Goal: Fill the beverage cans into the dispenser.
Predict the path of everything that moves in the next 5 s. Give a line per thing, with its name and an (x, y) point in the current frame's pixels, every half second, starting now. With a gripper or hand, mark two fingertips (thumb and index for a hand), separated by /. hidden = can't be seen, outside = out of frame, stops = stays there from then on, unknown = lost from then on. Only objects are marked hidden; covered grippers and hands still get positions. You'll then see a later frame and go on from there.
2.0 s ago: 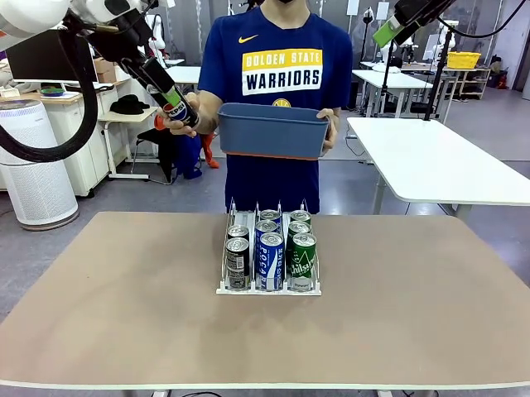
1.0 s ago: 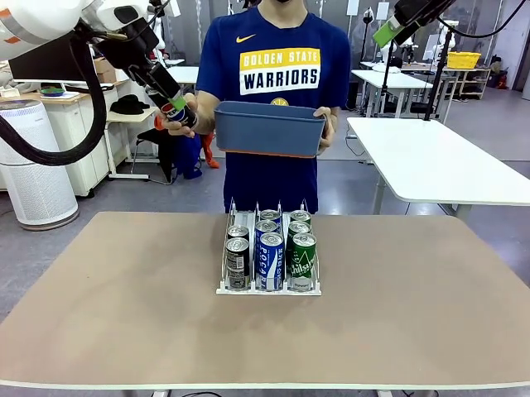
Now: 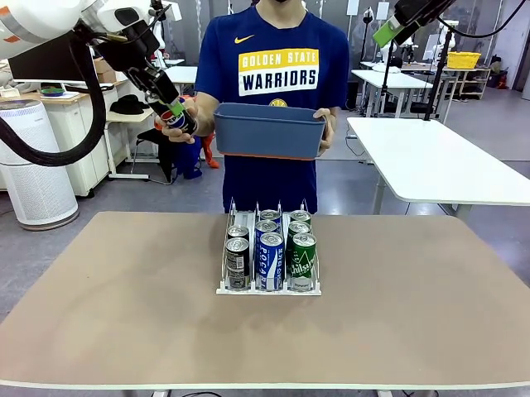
black Pepsi can: (173, 113) (169, 115) (168, 114) (168, 114) (169, 114) (169, 115) (169, 116) (170, 117) (170, 117) (183, 126) (201, 148)
blue-gray plastic bin: (269, 131) (265, 129) (258, 127) (258, 127) (257, 127) (257, 128) (264, 130) (275, 130) (280, 129) stops
hand on the left: (185, 103)/(165, 124) (183, 105)/(163, 126) (181, 103)/(161, 125) (181, 103)/(161, 125) (181, 103)/(161, 125) (181, 102)/(157, 124) (187, 96)/(143, 123) (202, 93)/(153, 129) (219, 104)/(205, 138) (226, 108)/(226, 142) (225, 109)/(227, 143)
hand on the right: (314, 116)/(320, 143) (310, 114)/(317, 141) (304, 111)/(311, 138) (303, 110)/(310, 138) (301, 110)/(309, 137) (300, 111)/(309, 138) (308, 112)/(317, 140) (319, 112)/(328, 140) (326, 111)/(333, 139) stops
robot's left gripper: (174, 110)/(173, 110) (175, 114)/(162, 106) (175, 112)/(161, 105) (175, 112)/(161, 105) (175, 112)/(161, 105) (175, 112)/(161, 105) (175, 113)/(162, 106) (175, 113)/(162, 106) (175, 113)/(162, 106) (184, 120)/(171, 113) (215, 149)/(199, 142)

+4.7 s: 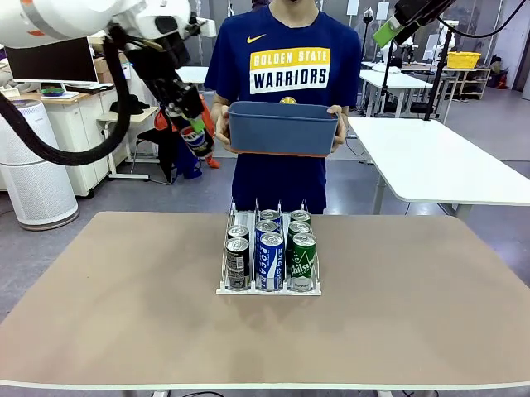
black Pepsi can: (192, 132) (207, 159) (217, 177) (219, 189) (221, 230) (215, 259) (219, 255) (229, 260) (234, 260) (237, 259) (235, 256)
robot's left gripper: (200, 130)/(185, 122) (222, 166)/(205, 159) (228, 174)/(211, 169) (235, 186)/(216, 180) (244, 231)/(225, 219) (229, 260)/(210, 249) (232, 257)/(213, 246) (241, 261)/(222, 251) (244, 263)/(225, 254) (248, 260)/(229, 251) (248, 256)/(230, 248)

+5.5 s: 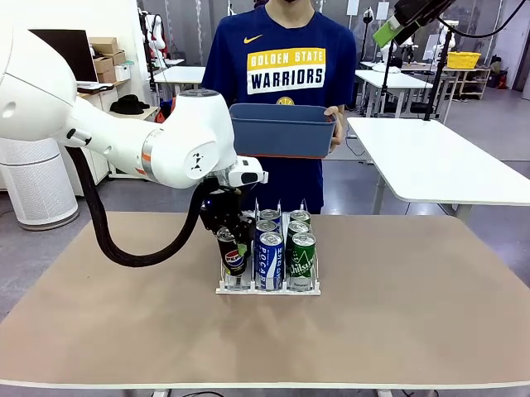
black Pepsi can: (232, 251) (233, 256) (235, 261) (236, 263) stops
robot's left gripper: (242, 253)/(225, 245) (244, 262)/(227, 254) (246, 263)/(227, 255) (250, 256)/(222, 244) (246, 247)/(216, 235) (247, 251)/(217, 239) (238, 229)/(209, 220) (167, 155)/(143, 148) (144, 45)/(125, 45) (146, 30)/(127, 31) (147, 32)/(128, 33)

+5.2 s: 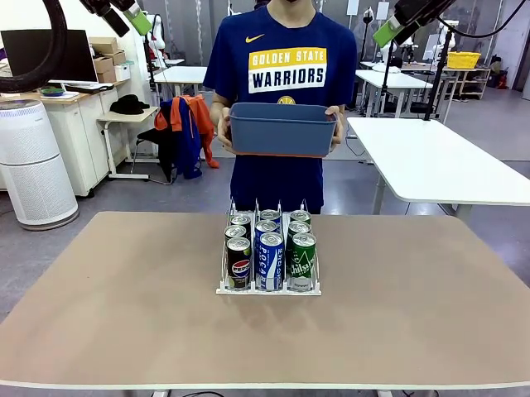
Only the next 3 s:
robot's left gripper: (147, 32)/(128, 33) (146, 14)/(126, 14) (150, 11)/(130, 11) (148, 6)/(129, 6) stops

